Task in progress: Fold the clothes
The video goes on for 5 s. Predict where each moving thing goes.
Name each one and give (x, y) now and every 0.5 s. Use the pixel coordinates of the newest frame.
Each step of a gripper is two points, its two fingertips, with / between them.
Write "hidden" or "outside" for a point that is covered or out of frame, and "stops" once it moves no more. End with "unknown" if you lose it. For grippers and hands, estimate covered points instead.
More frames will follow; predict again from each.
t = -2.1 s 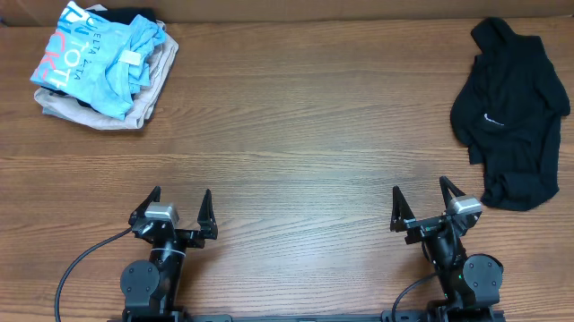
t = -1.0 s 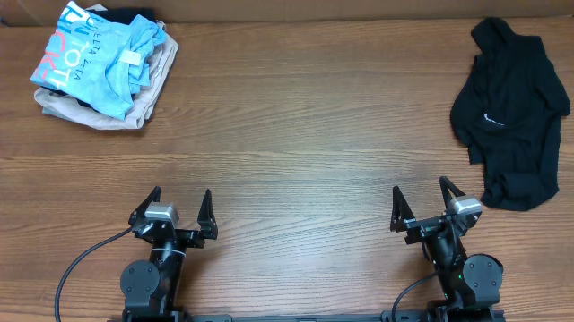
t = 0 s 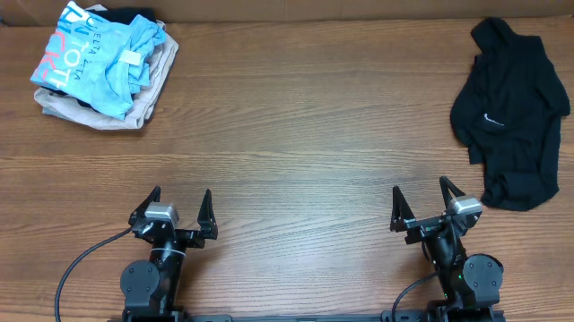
black T-shirt: (512, 113) (512, 113) (512, 113) (512, 113) (512, 113) (512, 113) (512, 113) (512, 113) (512, 113) (508, 114) (453, 128)
robot's left gripper: (161, 188)/(207, 191) (151, 179)/(201, 183) (109, 172)/(172, 176) (88, 107)/(161, 113) (98, 59)/(167, 67) (150, 79)/(199, 83) (162, 86)/(207, 89) (162, 87)/(208, 88) (162, 87)/(208, 88) (162, 85)/(207, 86) (158, 69)/(203, 70)
robot's right gripper: (398, 187)/(442, 179) (408, 181)/(458, 168) (472, 186)/(540, 178) (502, 143)/outside (463, 68)/(538, 60) (389, 82)/(435, 77) (497, 76)/(537, 99) (531, 109)/(558, 132) (524, 124)/(543, 139) (531, 131)/(534, 133) (525, 124)/(525, 124)

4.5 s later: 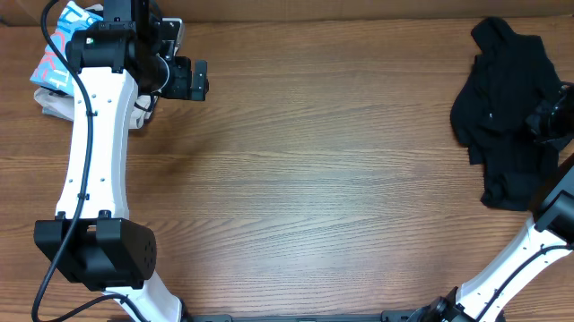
black T-shirt: (512, 113) (456, 127) (400, 141) (344, 156) (336, 155) stops
robot's left gripper: (162, 85)/(207, 86) (159, 73)/(204, 74) (126, 49)/(180, 49) (86, 56)/(141, 50) (110, 51)/(163, 49) (193, 98)/(231, 103) (183, 89)/(231, 96) (177, 171)/(218, 164) (195, 197)/(226, 187) (211, 193)/(244, 180) (235, 191)/(250, 183)
robot's right gripper: (530, 130)/(535, 134) (525, 127)/(525, 127) (426, 78)/(426, 78) (255, 143)/(265, 138) (285, 133)/(309, 128) (379, 93)/(422, 103) (394, 105)/(429, 113) (402, 170)/(445, 192) (392, 173)/(432, 195) stops

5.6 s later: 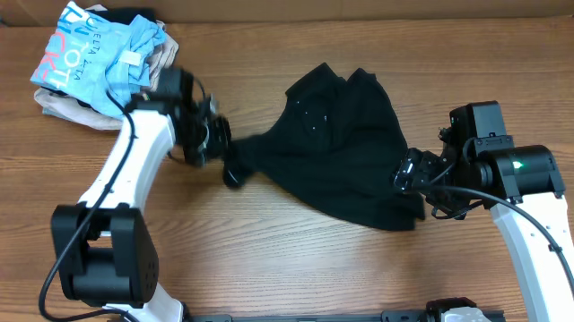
black T-shirt: (335, 152) (303, 133) (303, 134) (302, 134) (300, 134) (280, 120) (310, 157) (301, 156) (298, 159) stops
robot's left gripper: (236, 148)/(236, 148) (229, 82)/(229, 82) (228, 83)/(228, 83) (226, 84)/(226, 84) (216, 75)/(216, 75) (182, 33)/(182, 33) (174, 62)/(174, 62) (207, 83)/(207, 82) (230, 93)/(230, 93) stops
robot's right gripper: (394, 178)/(431, 199) (378, 201)/(406, 217) (343, 205)/(367, 214) (345, 216)/(348, 217) (363, 205)/(363, 205) (461, 149)/(461, 149) (468, 152)/(468, 152) (434, 142)/(434, 142) (405, 136)/(424, 146) (352, 176)/(375, 179) (356, 179)/(376, 182)

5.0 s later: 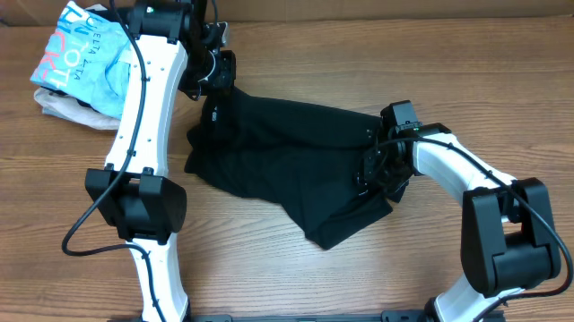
black T-shirt: (297, 159) (297, 159) (300, 148) (315, 111) (316, 91) (276, 112) (243, 124) (220, 131) stops
robot's left gripper: (229, 91)/(230, 91) (229, 91)/(230, 91) (224, 89)/(224, 89) (182, 40)/(183, 40) (172, 33)/(172, 33) stops
robot's right gripper: (356, 179)/(376, 182) (359, 177)/(365, 178) (378, 161)/(378, 161) (456, 73)/(456, 73) (478, 77)/(478, 77) (477, 76)/(482, 78) (472, 73)/(489, 80) (331, 95)/(356, 98) (263, 133)/(285, 134) (255, 138)/(274, 140) (252, 145)/(266, 146)

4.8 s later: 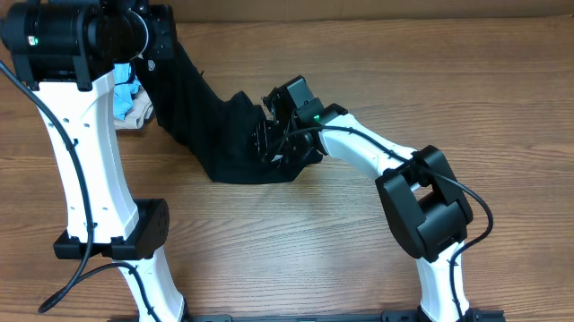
black T-shirt: (220, 131) (220, 130) (225, 126) (251, 105) (294, 95) (306, 144) (333, 182) (327, 134) (323, 119) (321, 126) (319, 132)
robot's left gripper: (168, 34)/(168, 34) (168, 34)/(168, 34) (168, 34)/(168, 34) (167, 33)/(167, 33) (118, 12)/(118, 12) (60, 99)/(60, 99) (155, 64)/(155, 64) (217, 27)/(217, 27) (226, 48)/(228, 48) (213, 69)/(233, 69) (191, 87)/(219, 85)
robot's right gripper: (251, 146)/(267, 146) (252, 135)/(262, 135) (265, 132)/(265, 132) (381, 62)/(381, 62) (534, 43)/(534, 43) outside outside (485, 67)/(485, 67) (472, 82)/(472, 82) (458, 108)/(475, 118) (444, 112)/(461, 127)

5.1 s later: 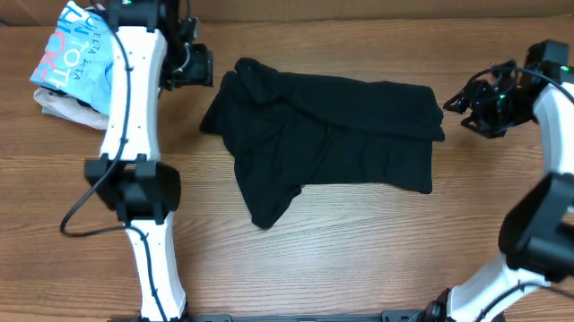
black T-shirt: (318, 133) (318, 133) (318, 133) (318, 133) (318, 133) (317, 137) (320, 134) (323, 133) (324, 141) (328, 140) (325, 132)
robot's left gripper: (184, 85)/(213, 82) (179, 64)/(218, 65) (193, 128)/(246, 132) (225, 179)/(269, 184) (248, 218)/(278, 226) (258, 229)/(258, 229) (256, 193)/(256, 193) (237, 186)/(237, 186) (228, 181)/(228, 181) (232, 168)/(232, 168) (246, 98)/(247, 99)
robot's right gripper: (447, 107)/(465, 122) (465, 116)/(489, 132) (469, 150)/(515, 179) (442, 176)/(479, 201) (441, 165)/(471, 185) (438, 173)/(460, 188) (409, 178)/(428, 190) (410, 182)/(422, 193) (418, 203)/(419, 203) (428, 199)/(428, 199) (430, 161)/(431, 162)

